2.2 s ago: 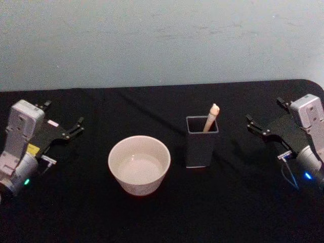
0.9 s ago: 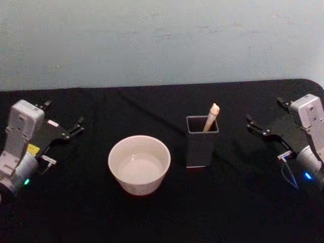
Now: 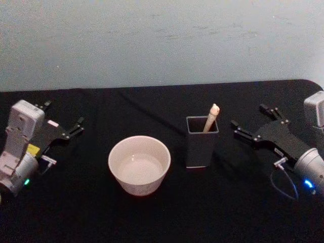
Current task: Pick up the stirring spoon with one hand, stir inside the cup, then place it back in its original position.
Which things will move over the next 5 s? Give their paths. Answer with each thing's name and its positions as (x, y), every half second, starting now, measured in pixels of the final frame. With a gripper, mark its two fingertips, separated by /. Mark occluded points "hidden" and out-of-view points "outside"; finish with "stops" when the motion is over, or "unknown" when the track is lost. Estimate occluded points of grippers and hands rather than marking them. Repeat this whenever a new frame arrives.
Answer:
metal spoon with cream handle: (204, 133) (204, 133) (204, 133) (204, 133) (204, 133) (204, 133) (205, 125) (205, 104) (207, 82) (178, 98) (151, 120)
robot's right gripper: (234, 124)/(262, 108) (212, 123)/(236, 110) (199, 115)/(223, 105) (198, 115)/(222, 105) (202, 112)/(217, 106) (208, 111)/(213, 109) (207, 104)/(212, 101) (215, 71)/(221, 67) (213, 55)/(219, 52) (177, 69)/(182, 65) (149, 100)/(153, 94)

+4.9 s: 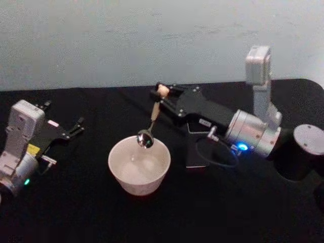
metal spoon with cream handle: (153, 116) (141, 133) (138, 139) (138, 143) (138, 144) (139, 149) (140, 155) (140, 153) (140, 141) (147, 139) (146, 149)
robot's right gripper: (153, 94)/(158, 88) (138, 115)/(142, 108) (133, 122)/(137, 116) (132, 125)/(135, 119) (132, 130)/(136, 123) (143, 126)/(147, 119) (145, 138)/(148, 131) (130, 137)/(133, 130) (133, 121)/(136, 115) (143, 120)/(146, 114) (150, 129)/(154, 123)

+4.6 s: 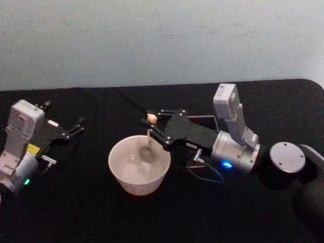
metal spoon with cream handle: (149, 139) (145, 152) (138, 157) (137, 146) (145, 141) (146, 149) (140, 159) (135, 147) (140, 142) (138, 147) (134, 153)
robot's right gripper: (144, 121)/(148, 115) (149, 133)/(152, 126) (131, 143)/(135, 136) (132, 124)/(136, 118) (139, 121)/(143, 115) (148, 130)/(152, 124) (134, 143)/(137, 135) (127, 128)/(131, 122) (135, 124)/(139, 118) (149, 125)/(152, 118) (141, 142)/(144, 135)

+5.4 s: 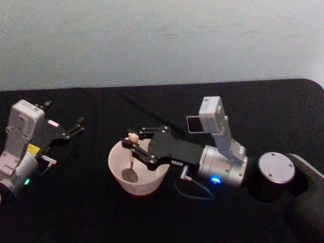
metal spoon with cream handle: (131, 158) (135, 151) (139, 143) (142, 133) (154, 108) (182, 89) (204, 92) (207, 104) (201, 118) (199, 130) (200, 131)
robot's right gripper: (125, 141)/(129, 134) (133, 123)/(137, 117) (137, 122)/(141, 116) (138, 113)/(142, 107) (149, 88)/(153, 82) (189, 60)/(194, 54) (207, 70)/(213, 64) (209, 80)/(214, 75) (202, 95)/(207, 91) (199, 108)/(204, 104) (200, 111)/(205, 107)

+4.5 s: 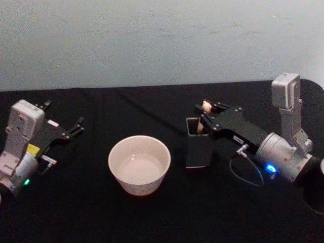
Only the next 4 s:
metal spoon with cream handle: (199, 130) (200, 131) (200, 133) (207, 137) stops
robot's right gripper: (199, 108)/(204, 104) (200, 111)/(205, 107) (200, 111)/(206, 107) (193, 114)/(210, 102) (190, 114)/(214, 98) (230, 64)/(260, 55) (229, 108)/(257, 100) (225, 117)/(253, 109) (225, 116)/(253, 108)

